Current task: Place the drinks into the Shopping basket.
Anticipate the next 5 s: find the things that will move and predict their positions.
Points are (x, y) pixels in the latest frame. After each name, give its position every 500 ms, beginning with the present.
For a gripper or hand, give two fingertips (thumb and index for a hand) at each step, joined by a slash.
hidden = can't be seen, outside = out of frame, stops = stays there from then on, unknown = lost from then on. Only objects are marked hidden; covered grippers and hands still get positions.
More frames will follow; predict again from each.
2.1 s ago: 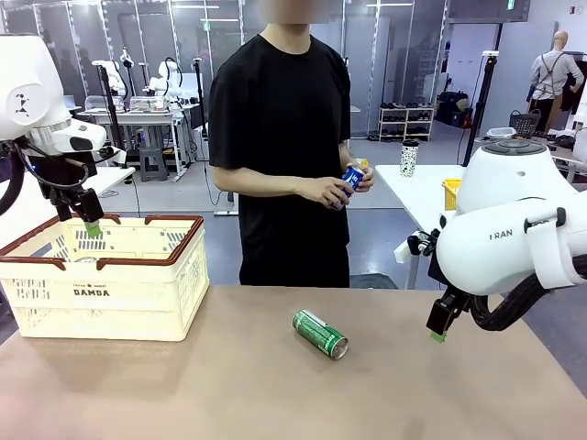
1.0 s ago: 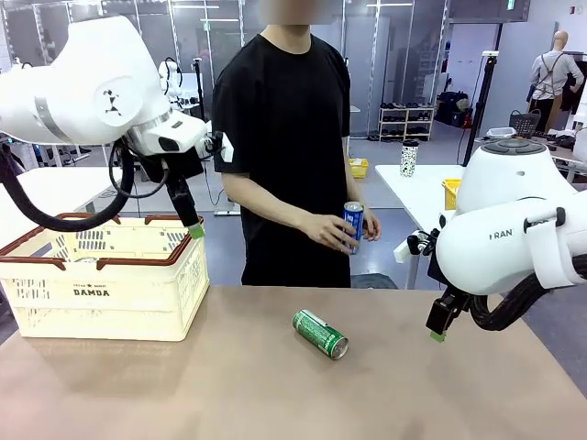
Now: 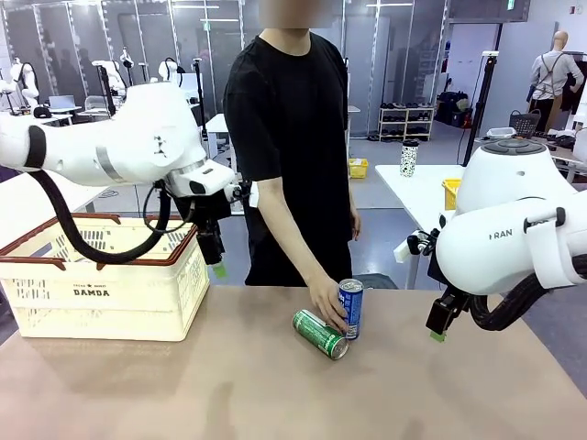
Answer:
blue drink can with white wave: hidden hidden hidden hidden hidden hidden hidden (378, 188) (344, 189) (340, 194) (348, 198)
hand on the left: (343, 295)/(347, 315) (336, 286)/(324, 313) (311, 283)/(303, 290) (306, 281)/(300, 288) (297, 279)/(293, 285) (282, 279)/(278, 285) (299, 256)/(299, 264) (316, 233)/(321, 244) (329, 193)/(344, 205) (337, 189)/(351, 199) (344, 192)/(358, 201)
hand on the right: (352, 231)/(355, 240) (357, 233)/(360, 243) (385, 220)/(390, 228) (418, 178)/(430, 181) (496, 194)/(509, 197) (504, 199)/(518, 199) (440, 187)/(456, 192) (376, 176)/(394, 185) (347, 173)/(360, 187) (355, 208)/(361, 218) (354, 228)/(357, 238)
robot's left gripper: (223, 274)/(223, 252) (166, 273)/(172, 249) (131, 299)/(139, 273) (140, 291)/(147, 266) (185, 278)/(191, 255) (226, 290)/(233, 269) (227, 289)/(234, 268) (278, 281)/(289, 255) (293, 307)/(314, 282) (296, 308)/(317, 283) (303, 326)/(326, 303)
robot's right gripper: (462, 311)/(437, 337) (462, 311)/(437, 337) (462, 311)/(437, 337) (463, 312)/(439, 338) (495, 322)/(471, 348) (509, 326)/(486, 351) stops

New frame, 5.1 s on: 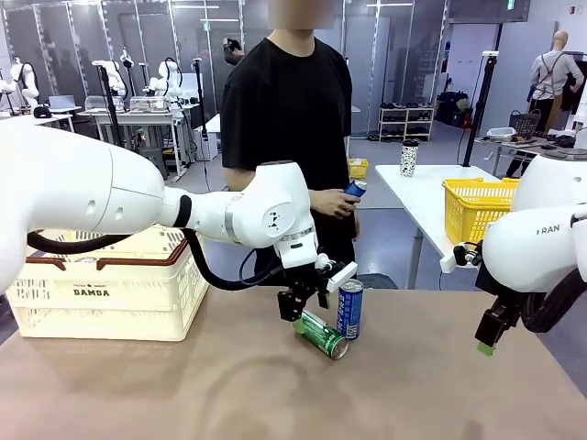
green drink can: (320, 334) (320, 334) (319, 337) (319, 338) (319, 338) (318, 335) (308, 319) (280, 278) (199, 235) (167, 231) (145, 230)
blue drink can with white wave: (349, 199) (351, 198) (356, 199) (359, 199) (362, 200) (360, 200) (355, 199) (353, 199) (350, 200) (342, 197) (334, 195)
hand on the left: (346, 192)/(360, 201) (349, 192)/(362, 202) (353, 193)/(369, 202) (355, 194)/(371, 202) (358, 194)/(373, 202) (356, 195)/(373, 203) (352, 192)/(367, 201) (337, 206)/(346, 217) (260, 264)/(257, 272) (236, 277)/(230, 284) (230, 277)/(224, 283)
hand on the right: (353, 231)/(355, 241) (364, 234)/(369, 244) (364, 236)/(367, 246) (366, 237)/(368, 247) (367, 239)/(370, 249) (373, 226)/(377, 235) (357, 195)/(366, 214) (347, 191)/(361, 210) (341, 191)/(359, 207) (332, 189)/(350, 204) (324, 187)/(342, 202)
robot's left gripper: (303, 328)/(326, 305) (300, 332)/(325, 311) (298, 339)/(323, 318) (302, 340)/(323, 321) (310, 337)/(319, 328) (306, 338)/(320, 324) (297, 322)/(311, 308) (268, 281)/(281, 266) (192, 239)/(202, 221) (142, 242)/(152, 222) (146, 245)/(156, 226)

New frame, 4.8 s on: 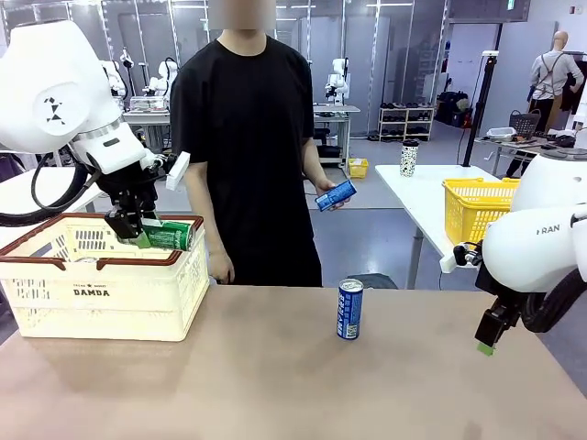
green drink can: (156, 235) (128, 223) (128, 224) (142, 236) (143, 249) hidden hidden hidden (145, 290) stops
blue drink can with white wave: (336, 195) (332, 194) (335, 197) (344, 203) (363, 207) (380, 211) (378, 211) (376, 212) (368, 211) (352, 209) (337, 205)
hand on the left: (232, 277)/(226, 283) (226, 276)/(220, 283) (228, 275)/(222, 282) (238, 275)/(230, 282) (255, 277)/(247, 283) (274, 278)/(267, 284) (272, 278)/(265, 285) (271, 278)/(263, 285) (264, 278)/(256, 285) (249, 277)/(242, 284) (235, 277)/(228, 283)
hand on the right: (327, 187)/(344, 203) (321, 186)/(339, 202) (325, 189)/(342, 204) (337, 194)/(354, 208) (356, 198)/(374, 213) (373, 201)/(390, 215) (371, 202)/(388, 216) (368, 202)/(386, 216) (360, 202)/(379, 215) (344, 199)/(362, 213) (327, 196)/(346, 210)
robot's left gripper: (145, 245)/(155, 225) (130, 239)/(139, 221) (109, 229)/(118, 214) (136, 245)/(144, 230) (133, 265)/(142, 251) (139, 279)/(148, 265) (141, 289)/(149, 276) (139, 297)/(147, 284) (140, 301)/(148, 289) (139, 296)/(148, 282) (136, 294)/(148, 276)

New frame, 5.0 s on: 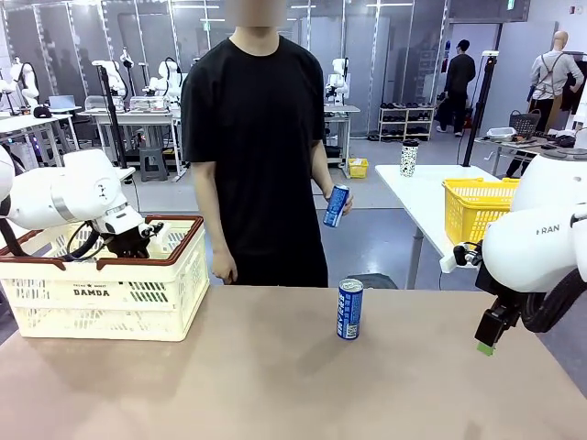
blue drink can with white wave: (337, 205) (334, 202) (331, 199) (344, 201) (366, 204) (385, 203) (400, 203) (404, 209) (410, 241) (415, 292) (416, 317)
hand on the left: (235, 277)/(228, 283) (236, 277)/(229, 284) (236, 278)/(230, 284) (247, 277)/(240, 283) (263, 277)/(256, 283) (276, 277)/(269, 284) (284, 278)/(277, 286) (280, 282)/(273, 288) (274, 283)/(266, 289) (263, 281)/(255, 287) (264, 280)/(257, 285)
hand on the right: (327, 196)/(346, 210) (325, 193)/(343, 206) (322, 190)/(340, 202) (336, 191)/(354, 205) (357, 194)/(375, 208) (376, 193)/(395, 207) (390, 192)/(411, 206) (393, 197)/(414, 213) (399, 228)/(422, 242) (401, 278)/(429, 293) (393, 288)/(417, 303)
robot's left gripper: (136, 294)/(148, 276) (136, 293)/(148, 274) (137, 292)/(148, 273) (134, 264)/(145, 244) (130, 246)/(145, 224) (148, 244)/(168, 221) (156, 250)/(178, 226) (156, 250)/(178, 225) (208, 252)/(228, 227) (260, 262)/(280, 239) (253, 259)/(276, 237)

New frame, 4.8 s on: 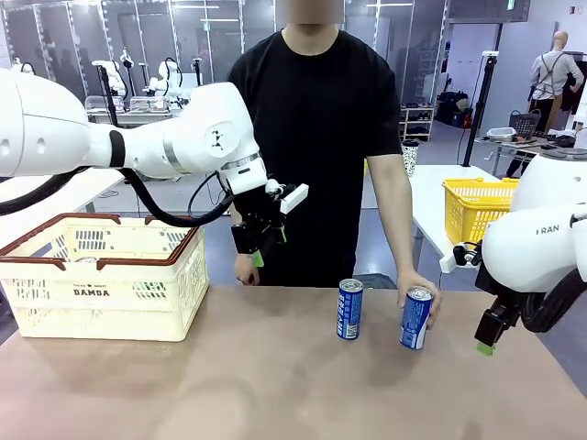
hand on the left: (257, 280)/(250, 285) (274, 280)/(268, 286) (292, 280)/(286, 286) (310, 276)/(302, 283) (307, 276)/(299, 283) (290, 277)/(283, 284) (256, 277)/(249, 284) (231, 278)/(225, 284) (227, 279)/(221, 285) (237, 279)/(231, 285) (249, 279)/(242, 286)
hand on the right: (401, 303)/(432, 320) (380, 265)/(395, 279) (366, 236)/(368, 247) (374, 243)/(379, 254) (375, 243)/(380, 254) (369, 250)/(375, 261) (349, 252)/(353, 263) (331, 251)/(335, 262) (324, 247)/(327, 258) (327, 247)/(331, 258) (335, 247)/(339, 258)
robot's left gripper: (261, 263)/(282, 241) (231, 262)/(257, 239) (182, 293)/(212, 267) (182, 293)/(211, 267) (226, 285)/(252, 260) (284, 282)/(306, 258) (290, 283)/(312, 259) (310, 286)/(330, 259) (332, 291)/(353, 263) (340, 296)/(361, 270) (336, 303)/(360, 279)

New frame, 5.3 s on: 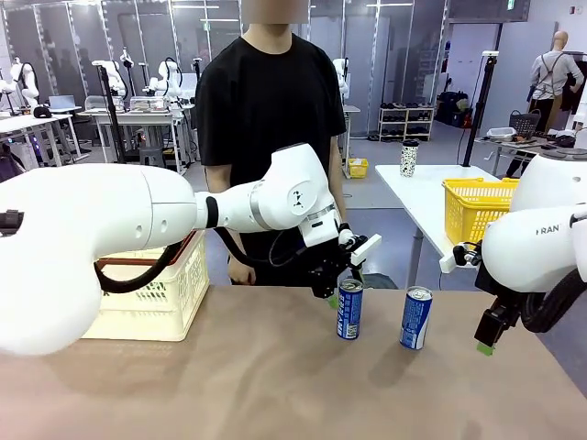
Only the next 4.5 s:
blue drink can: (349, 309) (349, 309) (349, 309) (349, 308) (351, 305) (335, 278) (285, 251) (240, 263) (230, 270) (232, 268)
hand on the left: (254, 279)/(248, 285) (265, 280)/(258, 286) (275, 280)/(269, 287) (290, 281)/(283, 287) (304, 282)/(297, 288) (309, 282)/(301, 288) (302, 281)/(295, 287) (290, 279)/(283, 286) (276, 279)/(270, 285) (263, 279)/(257, 285)
hand on the right: (339, 247)/(343, 258) (348, 248)/(351, 259) (357, 249)/(360, 259) (369, 248)/(373, 258) (378, 247)/(381, 258) (381, 249)/(385, 260) (380, 252)/(384, 263) (377, 255)/(381, 266) (371, 256)/(374, 267) (361, 257)/(364, 268)
robot's left gripper: (338, 304)/(361, 281) (340, 304)/(361, 283) (344, 306)/(361, 289) (348, 307)/(359, 296) (347, 307)/(361, 293) (339, 278)/(353, 265) (282, 245)/(297, 233) (222, 266)/(239, 251) stops

